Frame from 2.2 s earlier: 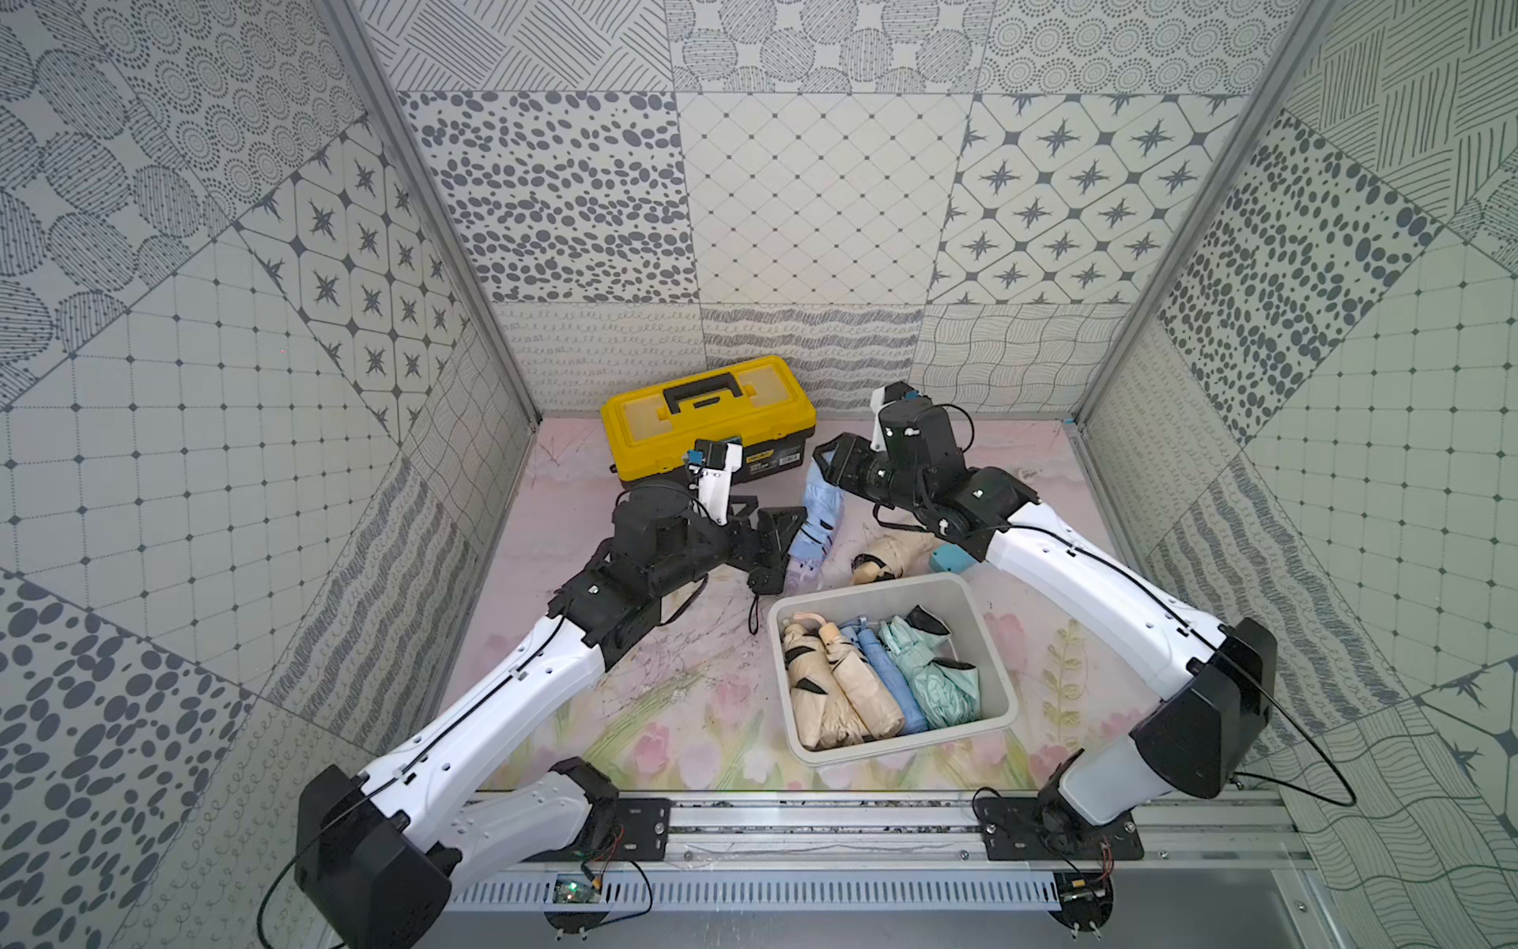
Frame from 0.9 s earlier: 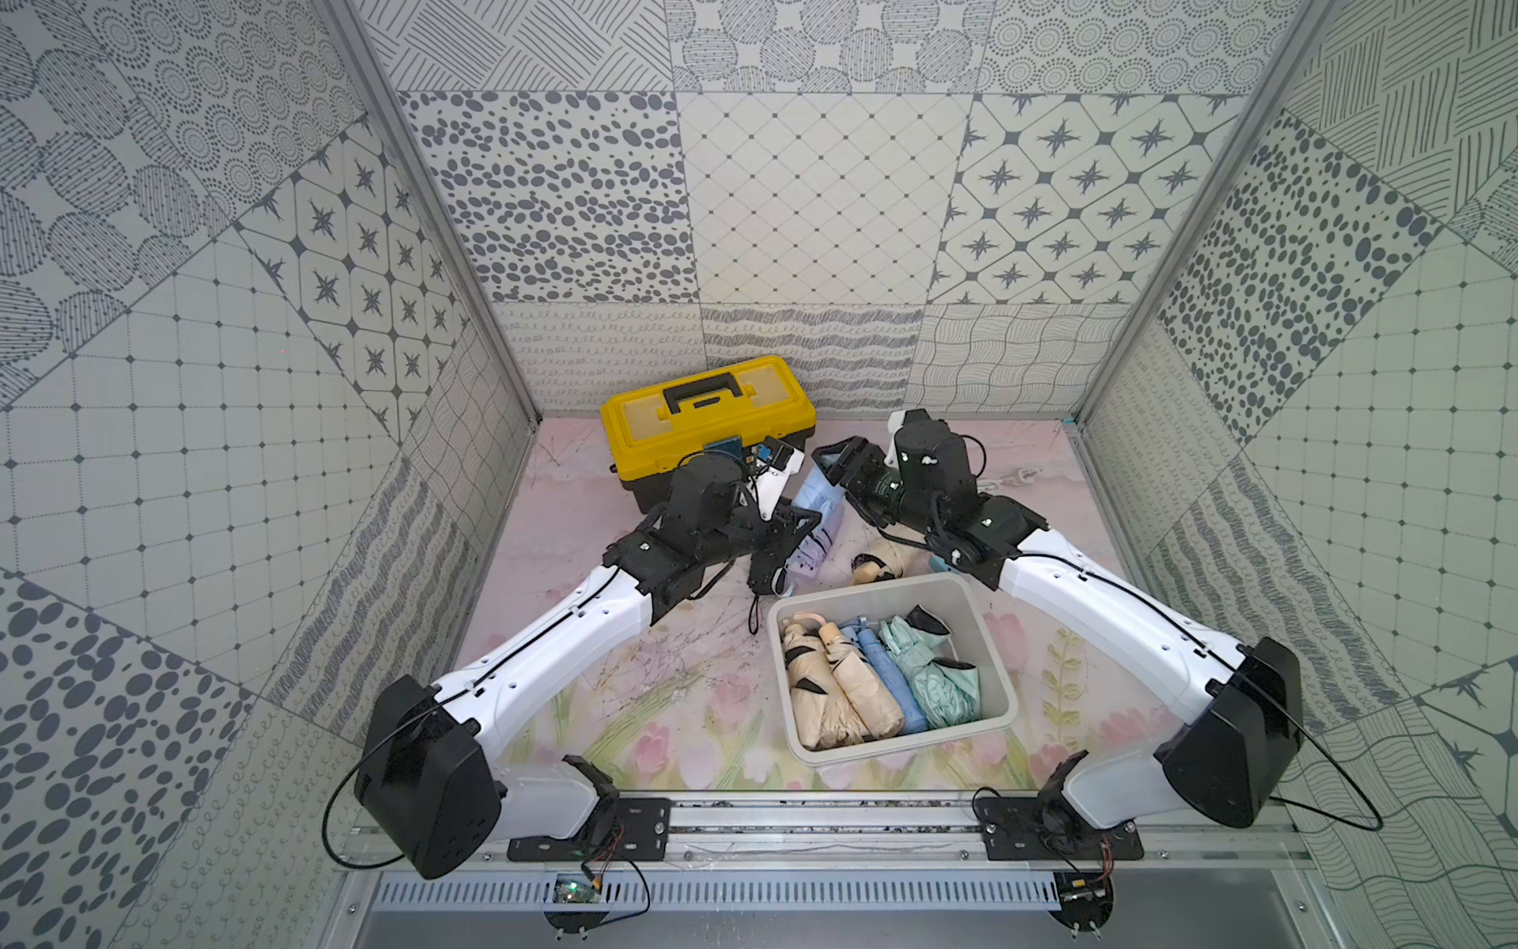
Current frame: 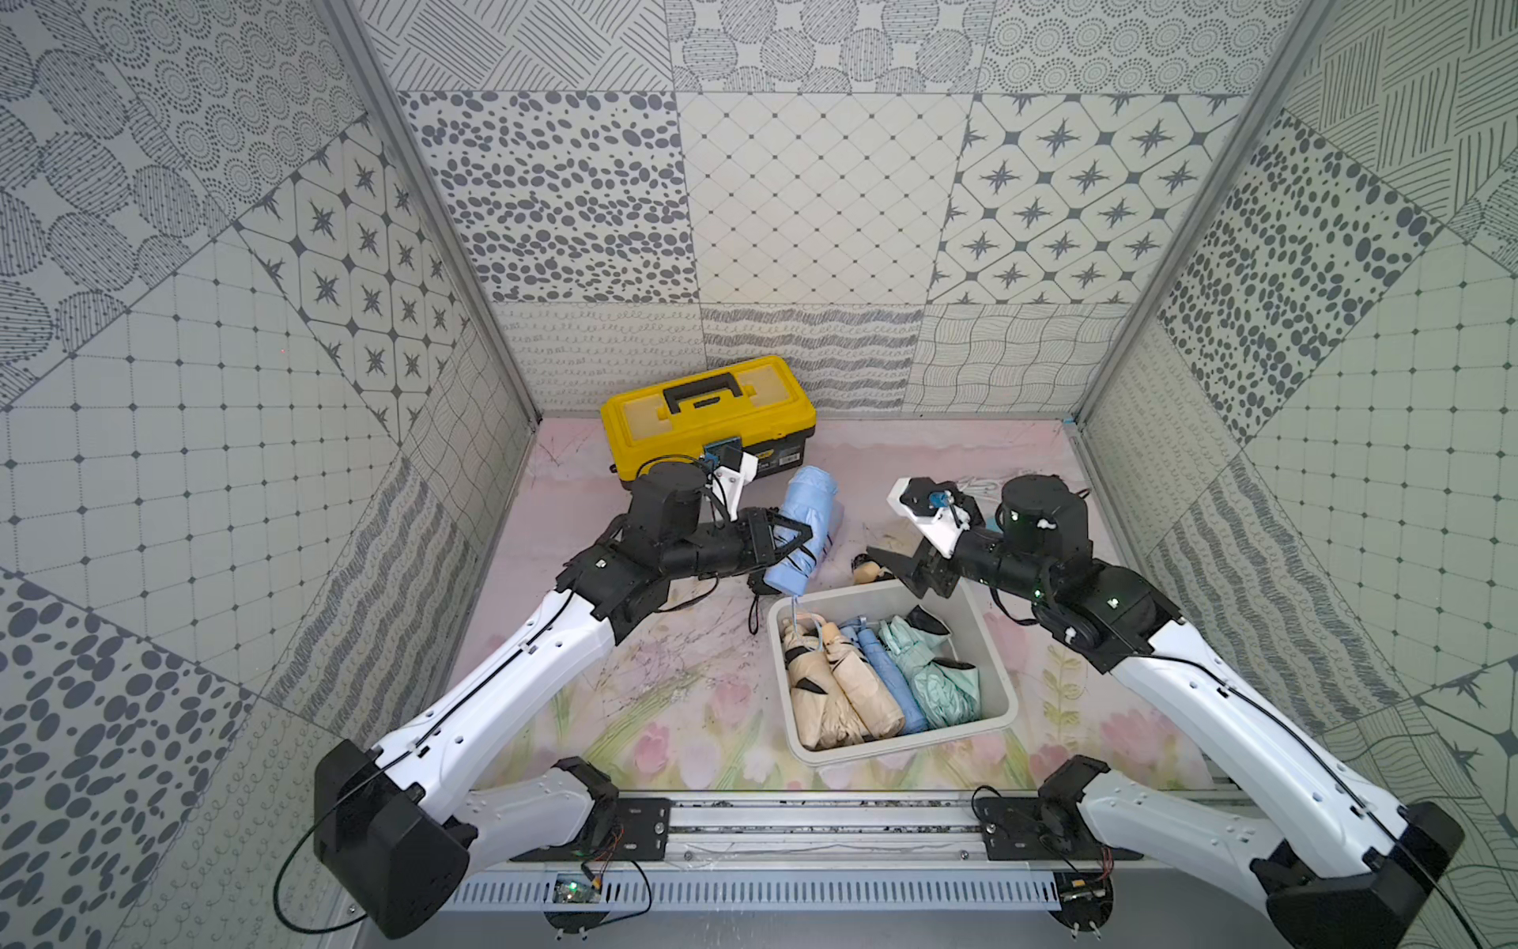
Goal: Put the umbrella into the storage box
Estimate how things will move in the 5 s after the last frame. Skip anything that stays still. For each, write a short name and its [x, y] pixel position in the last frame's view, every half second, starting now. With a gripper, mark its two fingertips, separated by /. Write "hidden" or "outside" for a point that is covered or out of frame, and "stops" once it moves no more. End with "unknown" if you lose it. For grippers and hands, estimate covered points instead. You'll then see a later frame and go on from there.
light blue folded umbrella: [802, 529] [804, 555] [804, 586] [800, 588] [799, 587] [833, 589] [879, 593] [922, 633] [909, 662] stops
robot's left gripper: [800, 536]/[810, 532] [806, 563]/[812, 551] [809, 596]/[814, 580] [808, 599]/[810, 582] [808, 596]/[808, 578] [807, 619]/[806, 550] [770, 598]/[783, 551] [752, 658]/[779, 632] [776, 656]/[793, 645] [794, 647]/[805, 641] [792, 638]/[832, 621]
robot's right gripper: [868, 553]/[896, 500] [836, 595]/[839, 534] [814, 599]/[810, 558] [806, 593]/[806, 559] [803, 582]/[805, 561] [820, 596]/[824, 575] [868, 614]/[881, 597] [913, 650]/[929, 640] [906, 685]/[922, 676] [887, 668]/[926, 657] [921, 604]/[967, 602]

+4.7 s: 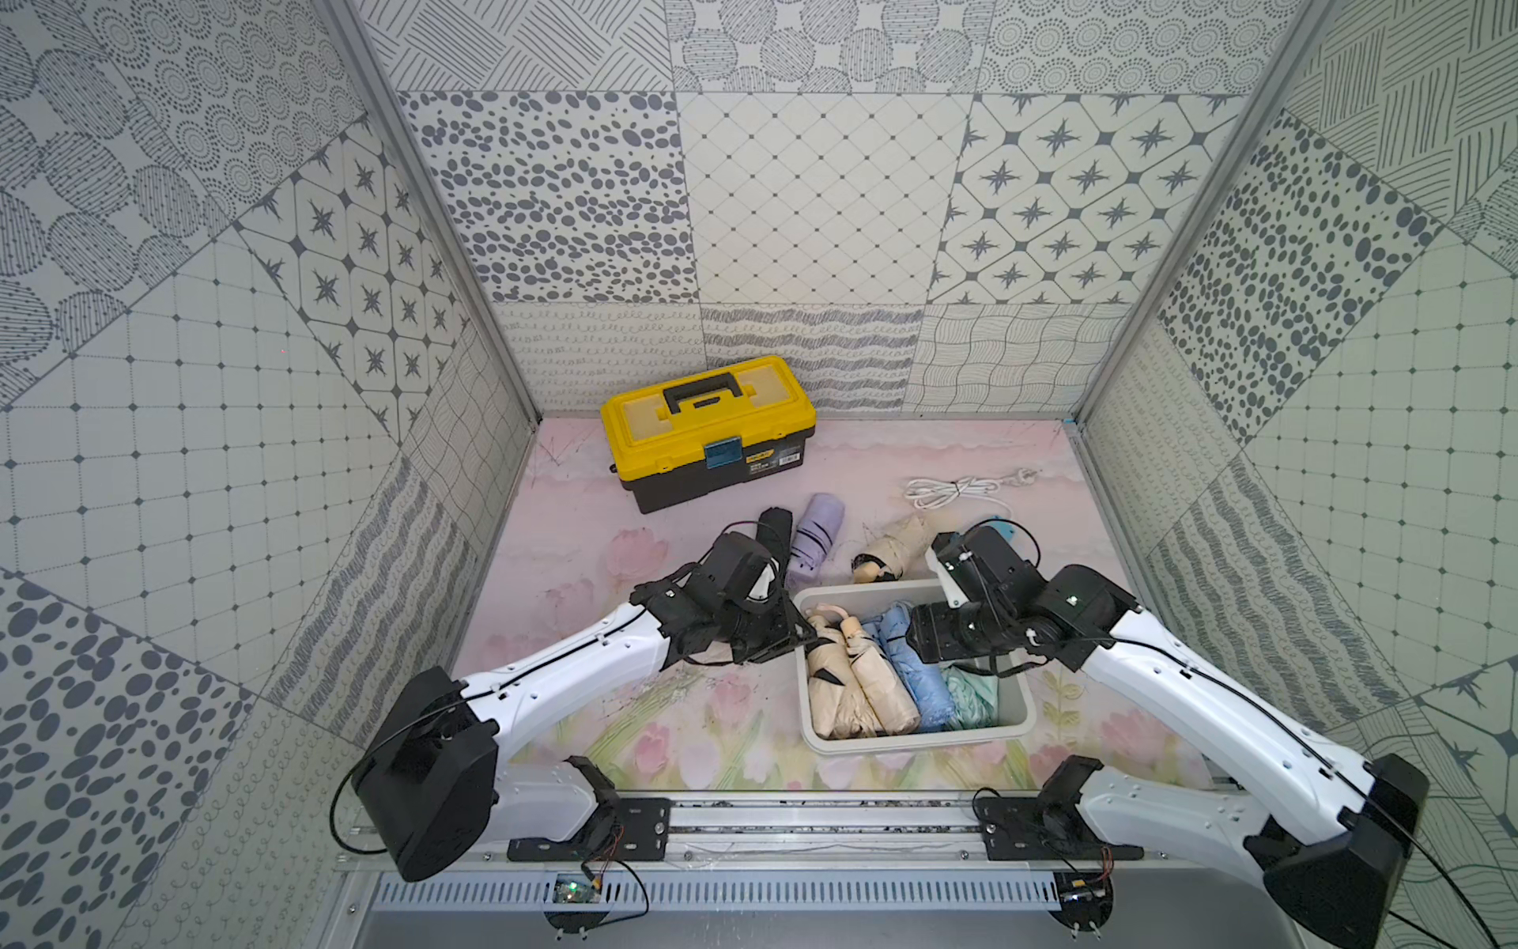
black folded umbrella: [771, 550] [771, 550] [771, 550] [771, 550] [770, 549] [764, 539] [745, 514] [742, 540] [745, 555] [747, 561] [760, 558]
robot's left gripper: [804, 643]/[817, 637] [765, 596]/[815, 579] [742, 547]/[791, 538] [752, 535]/[799, 532] [761, 532]/[796, 533] [762, 524]/[787, 525] [734, 481]/[760, 477] [720, 516]/[742, 500] [720, 525]/[738, 506] [713, 522]/[728, 502] [699, 539]/[731, 491]
robot's right gripper: [908, 638]/[953, 632] [919, 587]/[965, 586] [910, 576]/[955, 577] [917, 578]/[960, 579] [927, 578]/[967, 581] [937, 577]/[975, 580] [869, 576]/[908, 568] [752, 588]/[790, 567] [718, 586]/[755, 562] [724, 568]/[746, 555] [728, 566]/[748, 554]

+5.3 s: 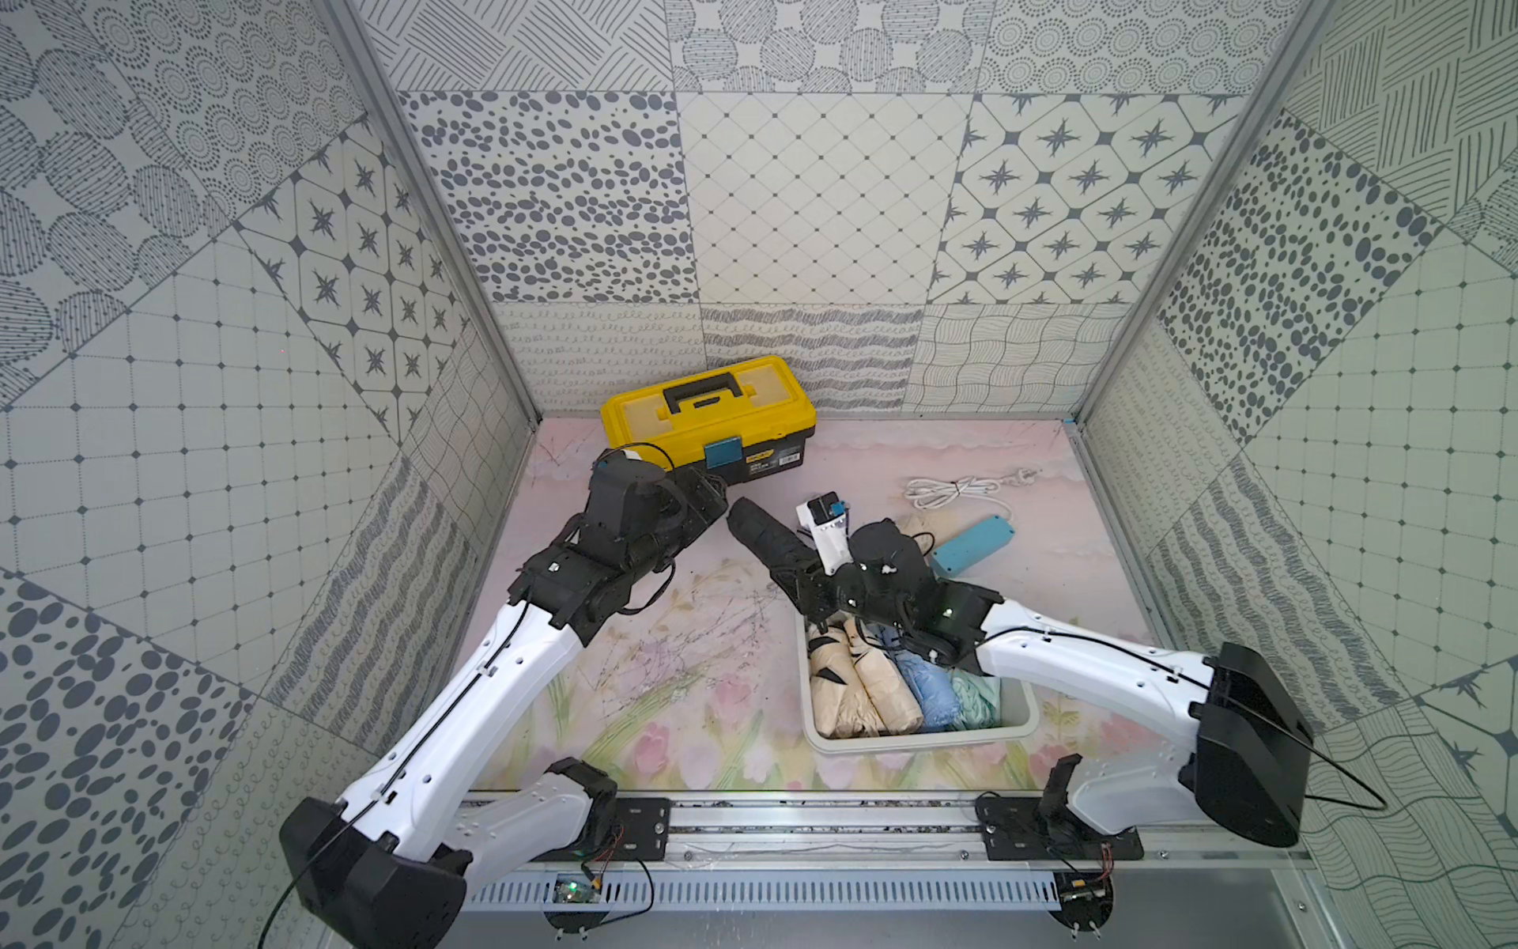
black folded umbrella: [780, 553] [826, 582] [813, 617] [809, 623] [804, 622] [805, 615] [808, 586] [817, 565] [825, 543] [828, 541] [880, 555]
robot's left gripper: [682, 523]/[722, 483] [717, 499]/[764, 544] [783, 559]/[788, 622] [790, 608]/[783, 664] [792, 629]/[787, 659] [794, 628]/[793, 649] [814, 595]/[819, 609] [835, 563]/[839, 573] [842, 566]/[844, 577] [844, 563]/[844, 578] [822, 563]/[829, 594]
robot's right gripper: [772, 570]/[790, 561] [846, 611]/[858, 590] [844, 650]/[845, 623] [837, 645]/[837, 617] [826, 648]/[825, 620] [831, 644]/[842, 581] [853, 625]/[886, 591] [806, 578]/[835, 553] [816, 537]/[835, 515] [814, 522]/[823, 512] [863, 530]/[875, 526]

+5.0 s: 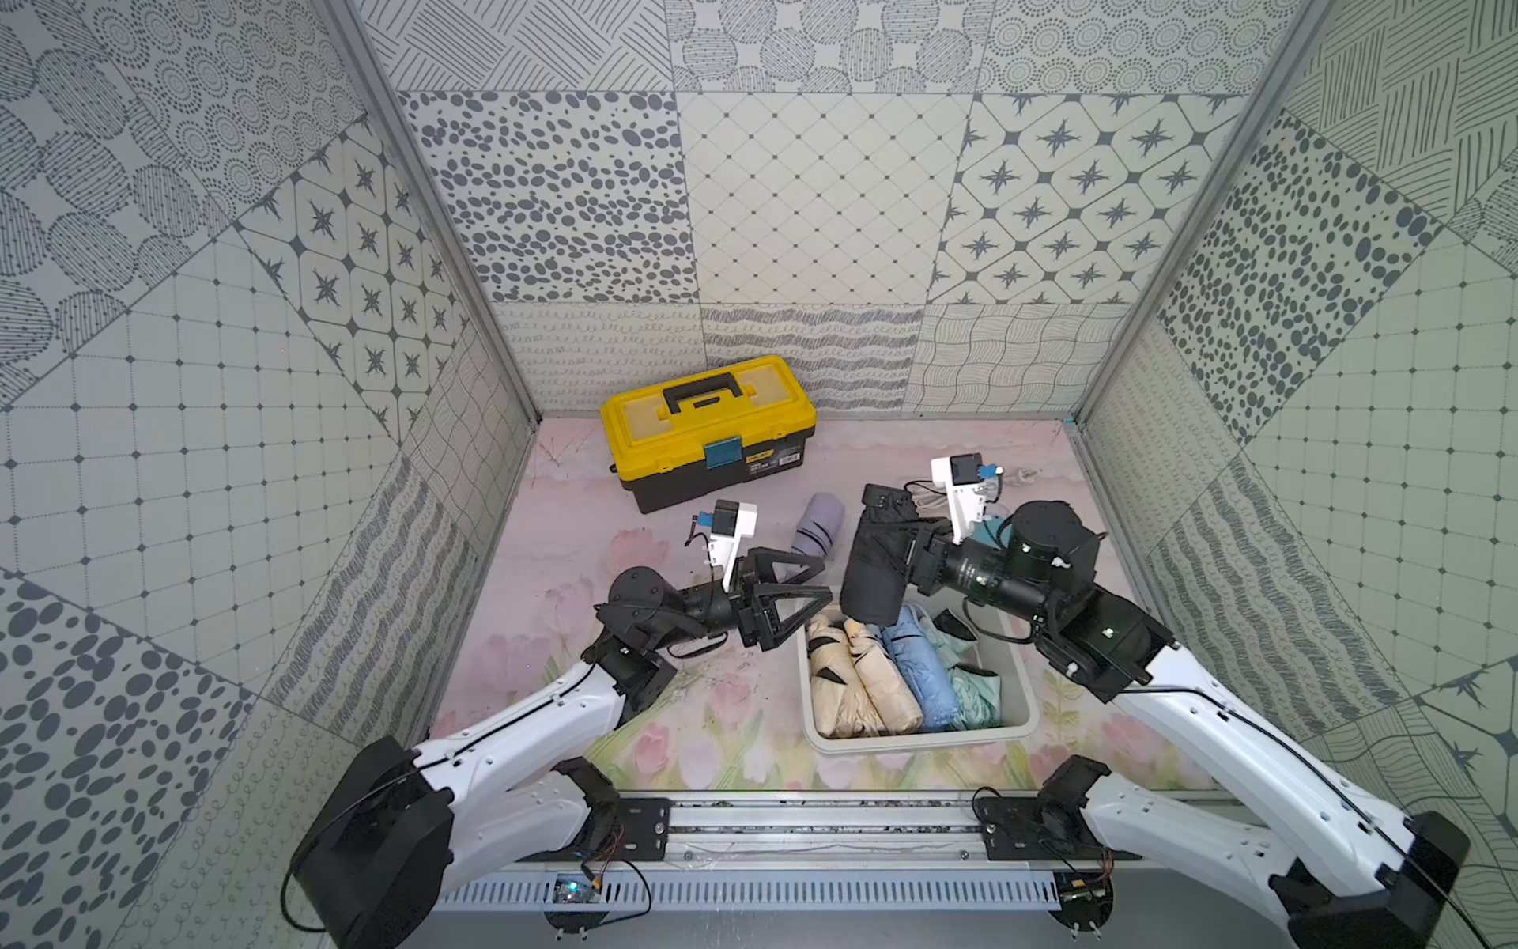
black folded umbrella: [880, 555] [972, 619] [979, 643] [968, 653] stops
robot's left gripper: [822, 563]/[829, 594] [780, 576]/[807, 585] [770, 609]/[804, 607] [767, 612]/[802, 610] [763, 606]/[800, 605] [780, 576]/[823, 572] [795, 533]/[843, 539] [797, 521]/[847, 535] [800, 525]/[841, 538] [806, 528]/[833, 536] [791, 517]/[818, 524]
robot's right gripper: [863, 530]/[875, 526] [946, 594]/[968, 591] [950, 624]/[973, 618] [941, 636]/[963, 630] [944, 628]/[987, 621] [937, 601]/[978, 608] [932, 581]/[976, 592] stops

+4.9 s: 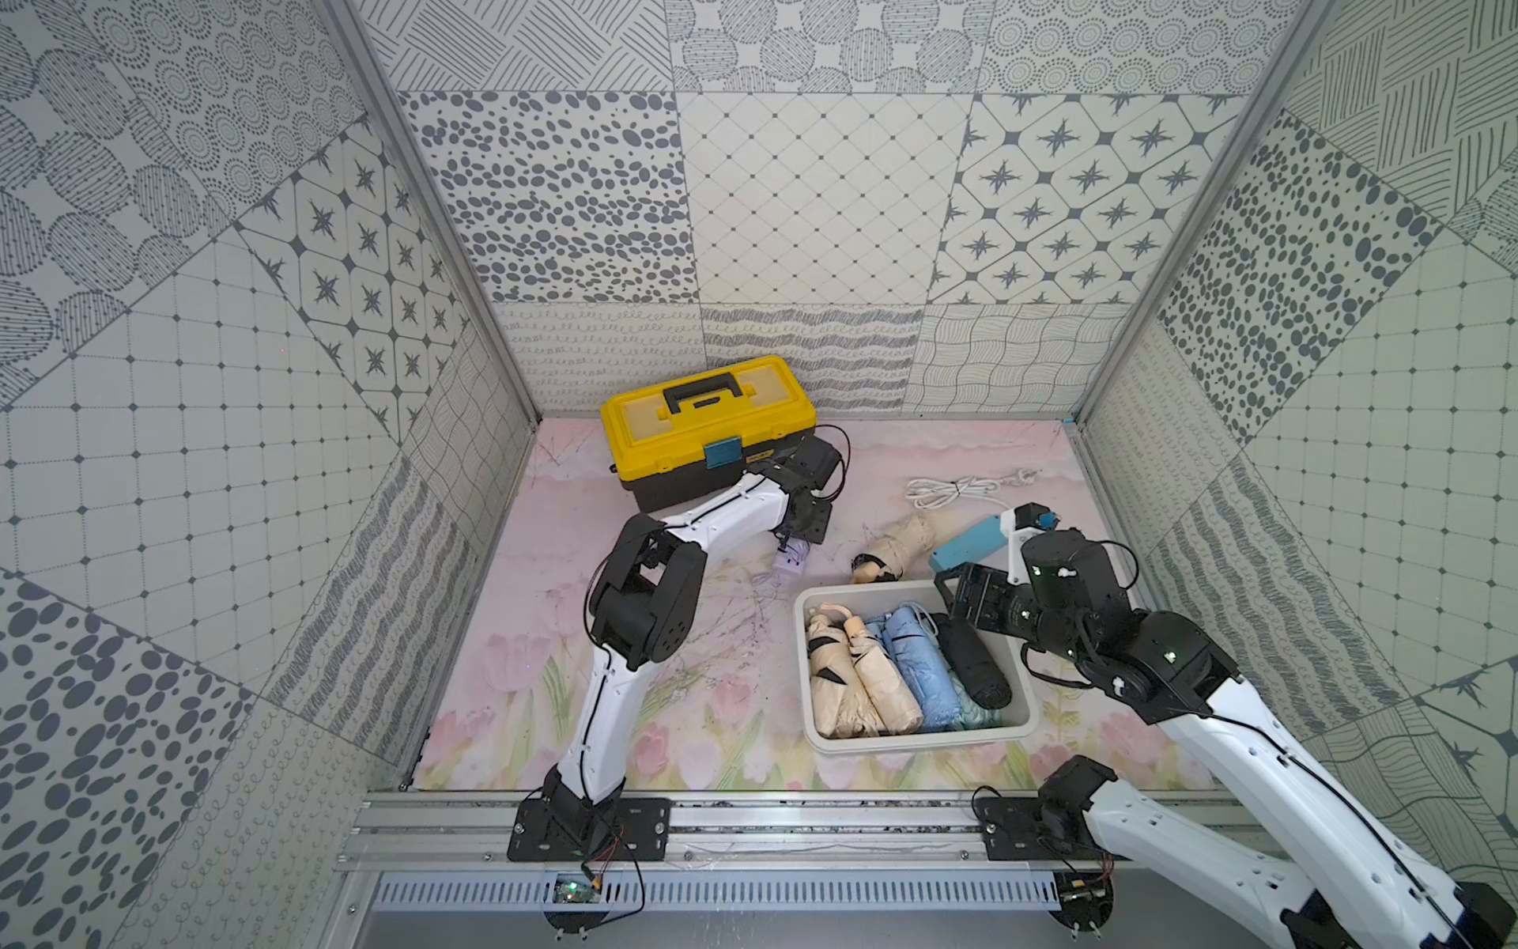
lavender folded umbrella: [802, 529] [785, 520] [795, 524] [818, 534] [830, 536] [834, 538] [839, 524] [824, 503] [809, 496] stops
robot's left gripper: [793, 523]/[820, 530] [782, 501]/[810, 509] [791, 514]/[817, 528] [820, 528]/[839, 552] [834, 527]/[849, 556] [829, 511]/[855, 560] [795, 462]/[842, 512] [733, 510]/[771, 489] [757, 533]/[768, 483] [783, 485]/[783, 459] [780, 471]/[782, 455]
robot's right gripper: [938, 577]/[983, 588] [915, 565]/[956, 574] [866, 527]/[904, 534] [836, 517]/[871, 525] [826, 525]/[852, 531] [831, 524]/[845, 530] [848, 516]/[857, 528] [839, 492]/[843, 505] [822, 484]/[825, 497] [822, 489]/[824, 503] [848, 483]/[857, 515]

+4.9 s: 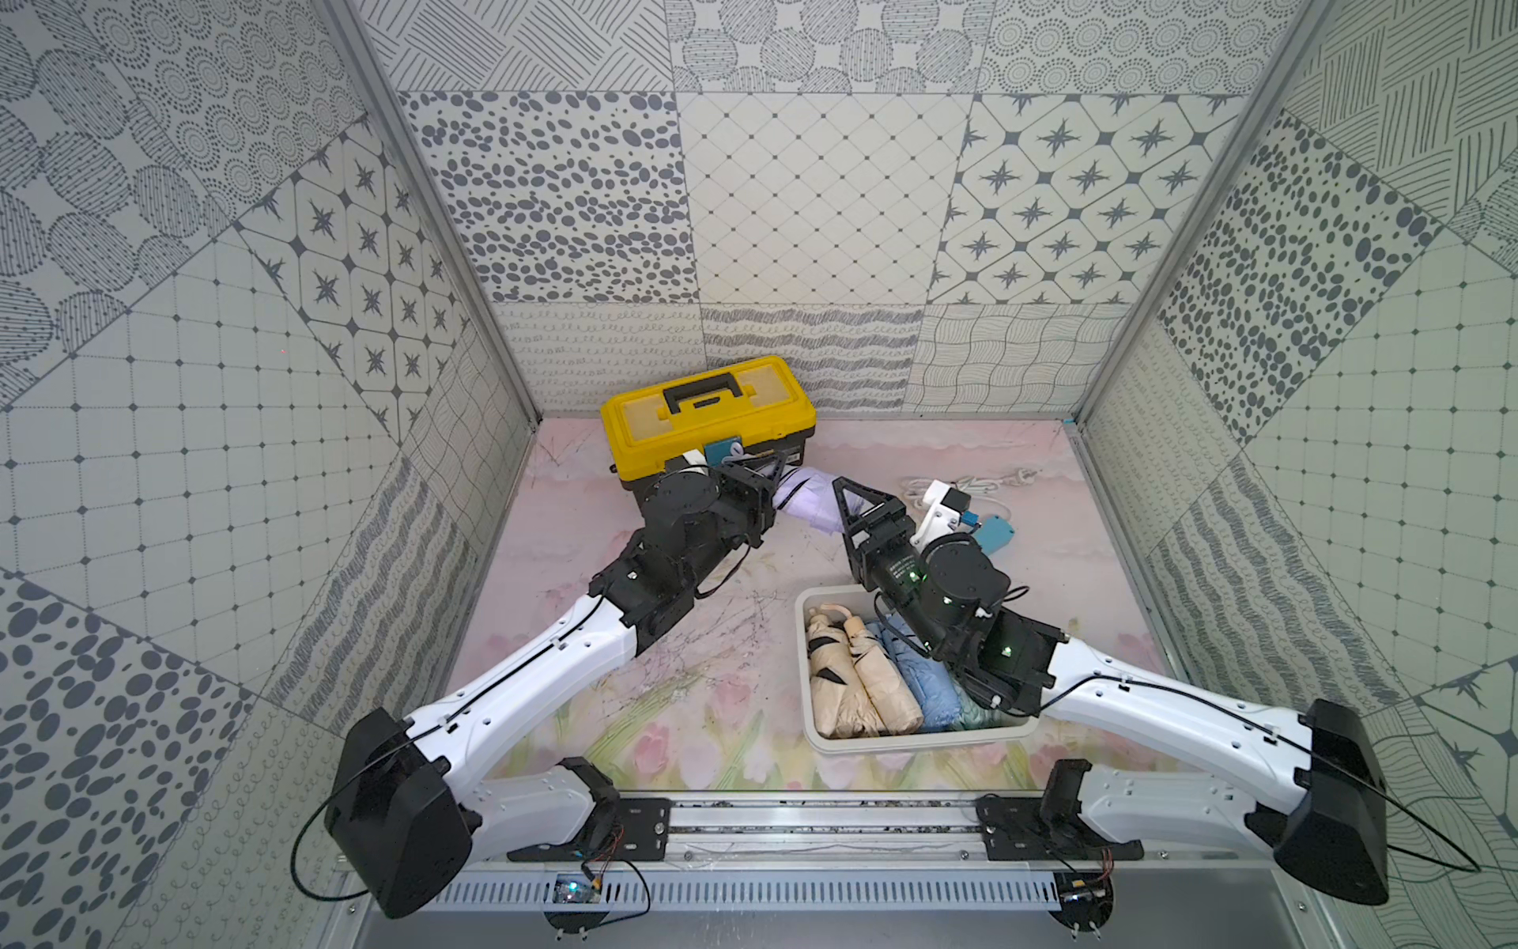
light blue folded umbrella: [916, 664] [916, 664] [916, 664] [916, 664] [916, 664] [916, 664] [916, 664] [916, 664] [916, 664] [916, 664] [837, 652]
black folded umbrella: [970, 660] [970, 660] [970, 660] [970, 660] [970, 660] [970, 660] [970, 660] [970, 660] [970, 660] [968, 660] [885, 643]
lavender folded umbrella: [804, 498] [806, 522] [821, 558] [833, 564] [846, 564] [855, 593] [847, 634] [835, 667] [839, 669] [835, 669] [754, 662]
white storage box: [913, 664] [913, 664] [913, 664] [913, 664] [913, 664] [913, 664] [913, 664] [913, 664] [913, 664] [911, 664] [823, 652]
robot's left gripper: [783, 472]/[783, 455] [787, 488]/[793, 474] [827, 519]/[833, 512] [851, 530]/[854, 527] [851, 531]/[861, 524] [814, 578]/[831, 568] [789, 629]/[816, 610] [787, 648]/[812, 631] [797, 643]/[817, 631] [800, 637]/[807, 634] [717, 633]/[725, 629]
robot's right gripper: [838, 481]/[842, 512] [858, 514]/[894, 522] [823, 574]/[853, 572] [818, 565]/[830, 564] [824, 561]/[831, 562] [851, 572]/[862, 577] [832, 640]/[846, 643] [814, 667]/[828, 671] [837, 646]/[880, 651] [909, 578]/[953, 589] [907, 548]/[950, 561]

